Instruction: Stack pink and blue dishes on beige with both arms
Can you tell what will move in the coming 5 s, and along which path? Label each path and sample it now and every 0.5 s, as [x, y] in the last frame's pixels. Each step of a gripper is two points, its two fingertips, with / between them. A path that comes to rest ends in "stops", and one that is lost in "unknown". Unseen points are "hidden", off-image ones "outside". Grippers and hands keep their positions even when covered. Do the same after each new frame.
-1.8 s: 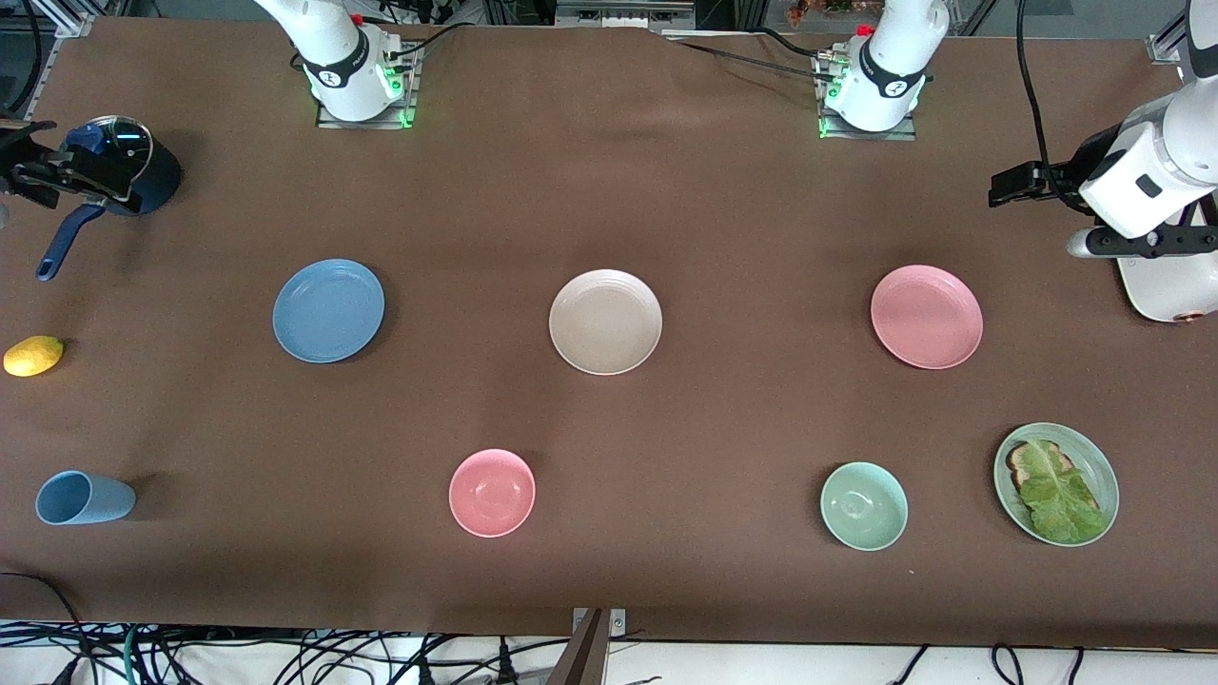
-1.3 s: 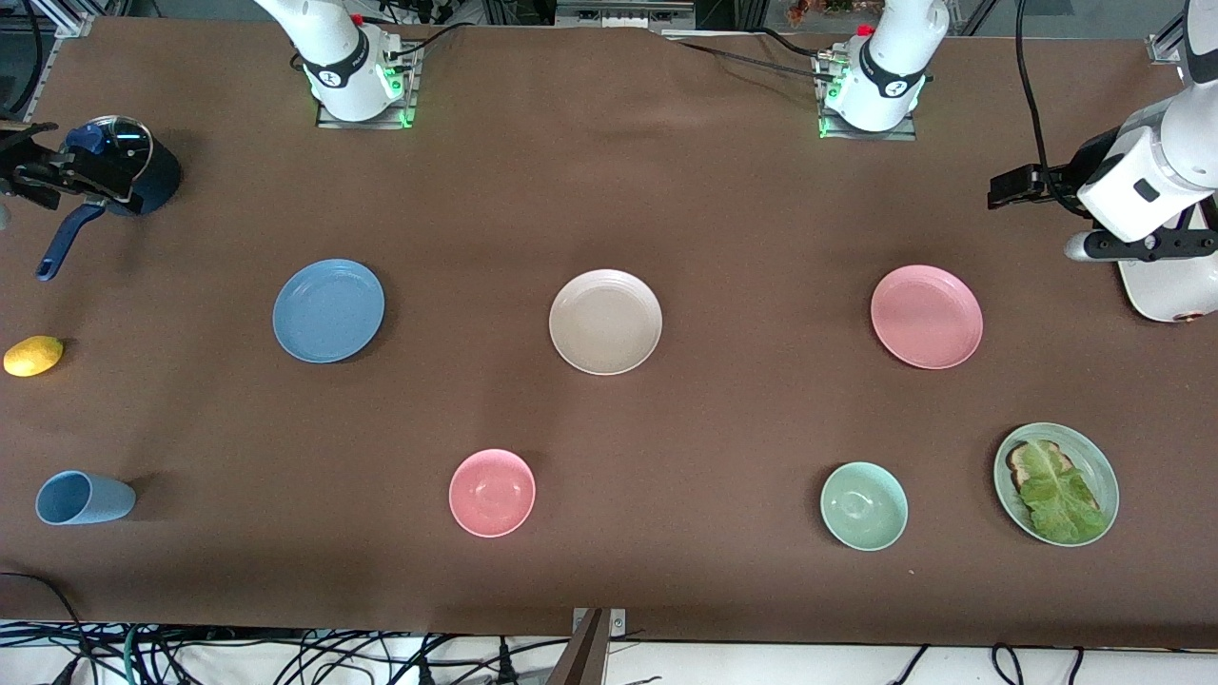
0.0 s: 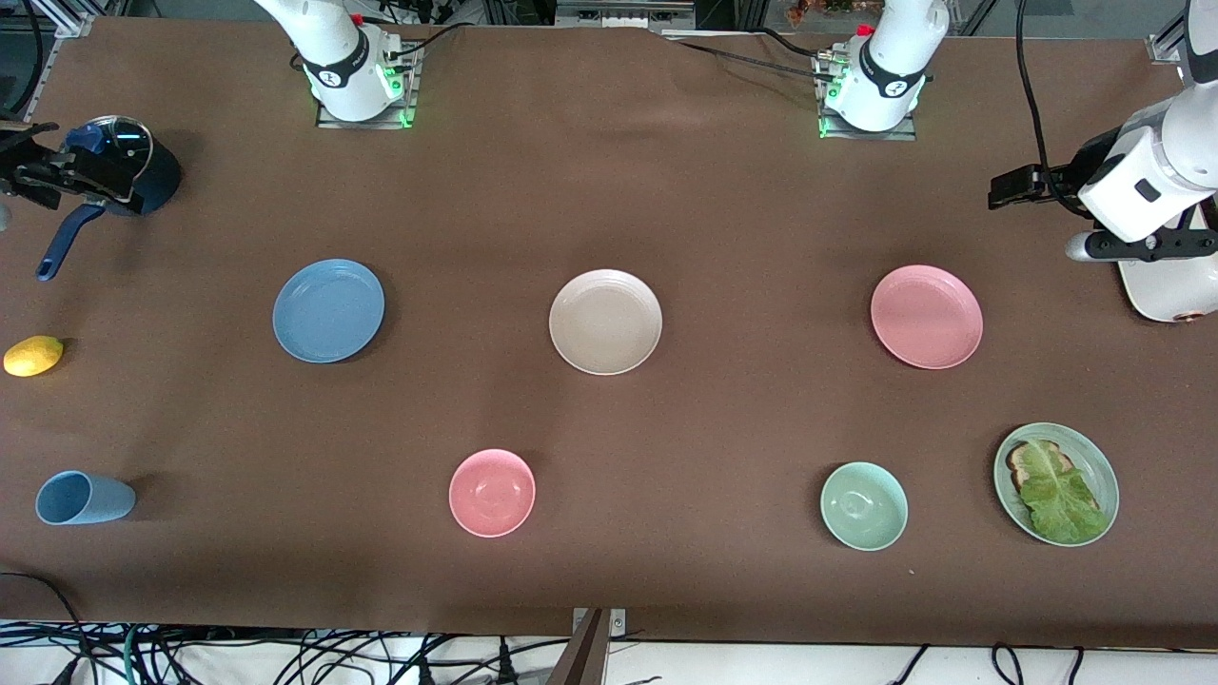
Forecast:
robot's left gripper: [993, 200]/[1063, 199] [984, 229]/[1052, 227] [983, 282]/[1044, 277] [983, 314]/[1040, 309] [987, 315]/[1040, 315] [977, 295]/[1021, 298] [963, 306]/[1004, 311] [960, 311]/[999, 316] [951, 317]/[985, 322] [953, 319]/[972, 323] [961, 321]/[963, 322]

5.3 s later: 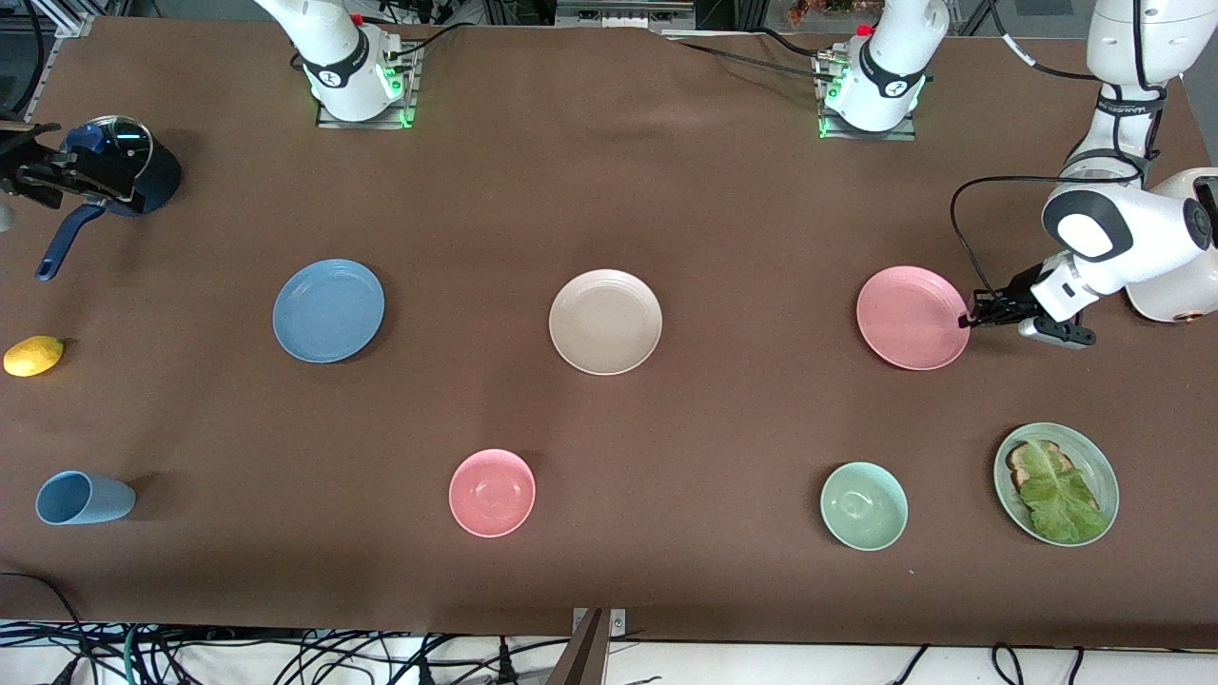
pink plate: [913, 318] [887, 331] [810, 338] [739, 328] [693, 322] [647, 315] [609, 310] [607, 317] stops
robot's left gripper: [962, 324]/[964, 324] [946, 334]/[948, 335] [859, 336]/[861, 337] [785, 316]/[788, 316] [689, 292]/[692, 292] [662, 293]/[664, 292] [659, 295]/[661, 294] [657, 300]/[664, 299] [686, 324]/[705, 320] [782, 340]/[807, 339] [894, 343]/[921, 347]
robot's right gripper: [62, 202]/[138, 206] [62, 202]/[138, 206] [62, 202]/[138, 206] [63, 202]/[138, 206] [63, 202]/[138, 206] [63, 202]/[138, 206] [63, 202]/[139, 206] [63, 202]/[139, 206] [64, 201]/[139, 205] [66, 198]/[141, 202] [108, 219]/[177, 222]

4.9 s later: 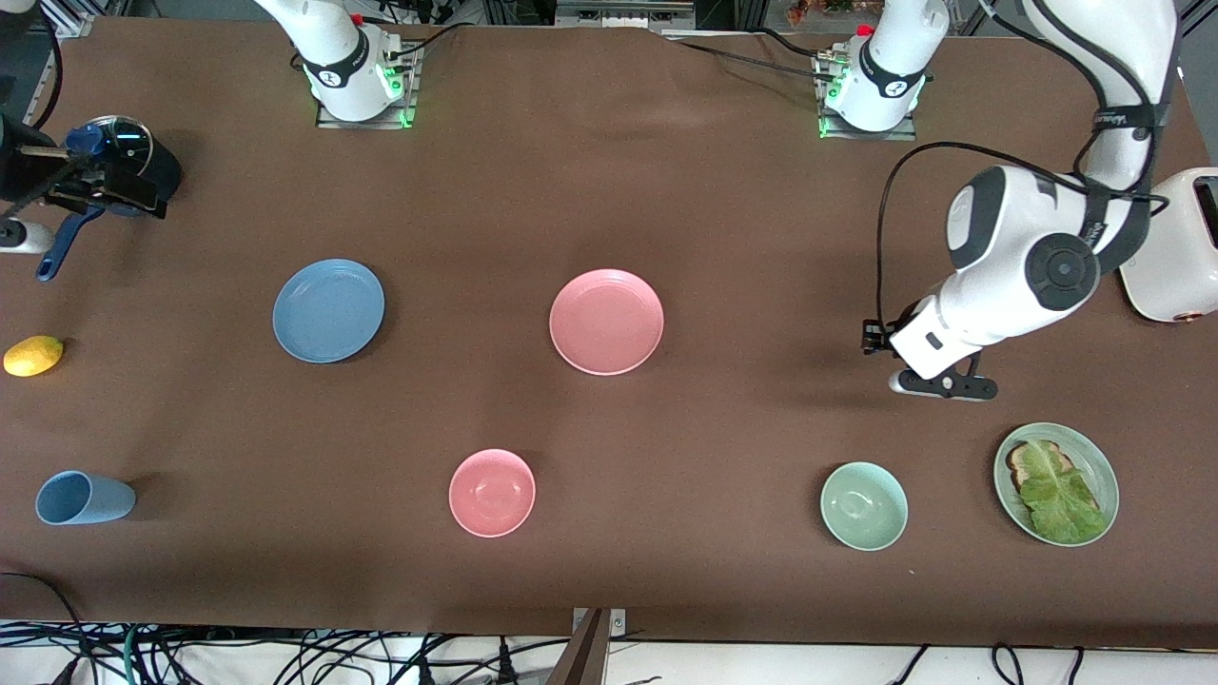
blue plate: [327, 310] [327, 310] [327, 310] [327, 310] [328, 314] [329, 323] [352, 337] [439, 331] [539, 322] [589, 309] [605, 312]
robot's left gripper: [867, 347]/[894, 350] [958, 314]/[994, 318] [993, 283]/[1060, 288] [1020, 268]/[1095, 274] [1000, 245]/[1074, 249] stops
robot's right gripper: [87, 208]/[159, 211] [174, 269]/[230, 274] [225, 298]/[269, 304] [246, 316]/[278, 319] [281, 326]/[295, 325] [285, 329]/[289, 328] [288, 342]/[292, 341] [379, 327]/[383, 328] [482, 317]/[488, 317] [535, 308]/[541, 308] [552, 313]/[558, 313]

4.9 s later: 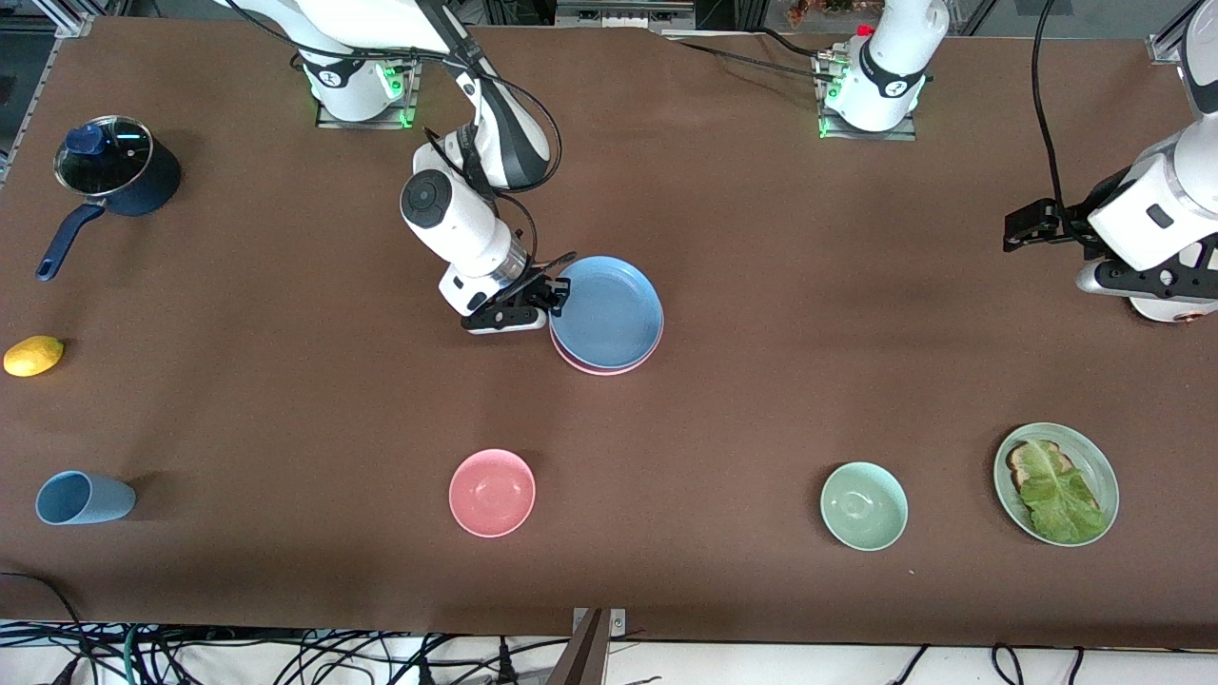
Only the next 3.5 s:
robot's right gripper: [551, 313]/[557, 312] [552, 317]/[565, 315] [526, 326]/[573, 321] [425, 322]/[480, 316] [255, 290]/[318, 284] [157, 233]/[228, 227] [135, 221]/[209, 216] [109, 208]/[188, 203]

